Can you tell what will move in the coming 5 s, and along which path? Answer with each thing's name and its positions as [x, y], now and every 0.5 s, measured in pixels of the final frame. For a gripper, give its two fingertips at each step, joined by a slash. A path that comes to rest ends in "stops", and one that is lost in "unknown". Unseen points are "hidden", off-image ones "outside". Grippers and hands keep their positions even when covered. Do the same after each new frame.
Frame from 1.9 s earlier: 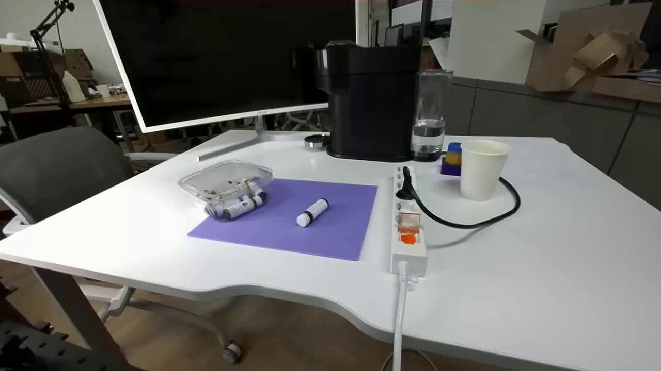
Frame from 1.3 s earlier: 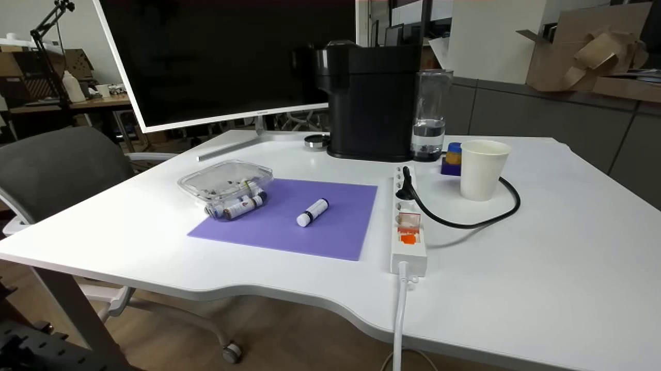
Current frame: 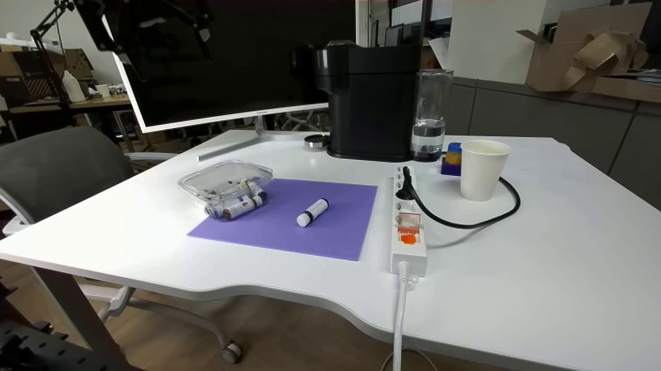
gripper: [208, 60]/[150, 77] [208, 78]/[153, 97] [212, 102]/[158, 125] [225, 141]/[173, 163] [226, 143]/[175, 166] [235, 157]/[187, 183] [241, 153]/[198, 183] [244, 176]/[204, 207] [242, 187]/[203, 217] [243, 180]/[206, 210] [241, 177]/[205, 206]

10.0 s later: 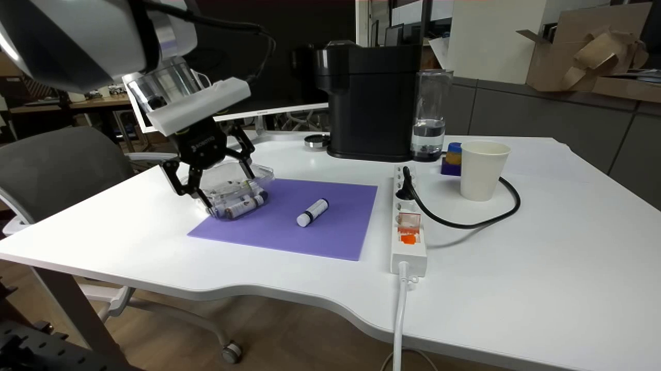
clear plastic hinged-lid container with vials: [227, 189] [230, 187] [230, 187] [230, 187] [230, 187] [230, 187] [232, 187] [234, 184] [234, 180] [239, 174] [246, 173]
gripper: [249, 178]/[211, 204] [252, 172]/[215, 197] [258, 159]/[223, 184] [256, 164]/[220, 190] [254, 174]/[217, 201] [257, 177]/[227, 200] [250, 186]/[239, 195] [243, 177]/[243, 178] [244, 165]/[243, 165] [243, 136]/[242, 137] [272, 114]/[271, 114]

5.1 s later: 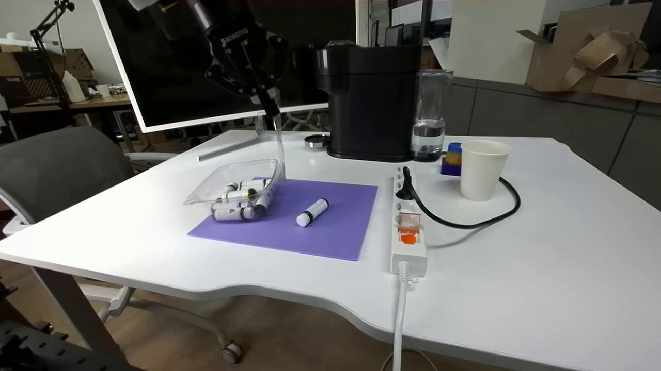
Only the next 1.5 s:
clear plastic hinged-lid container with vials: [247, 173] [269, 181] [279, 190] [288, 200]
gripper: [276, 114]/[275, 115] [308, 137]/[307, 137] [328, 142]/[308, 140] [344, 78]/[298, 82]

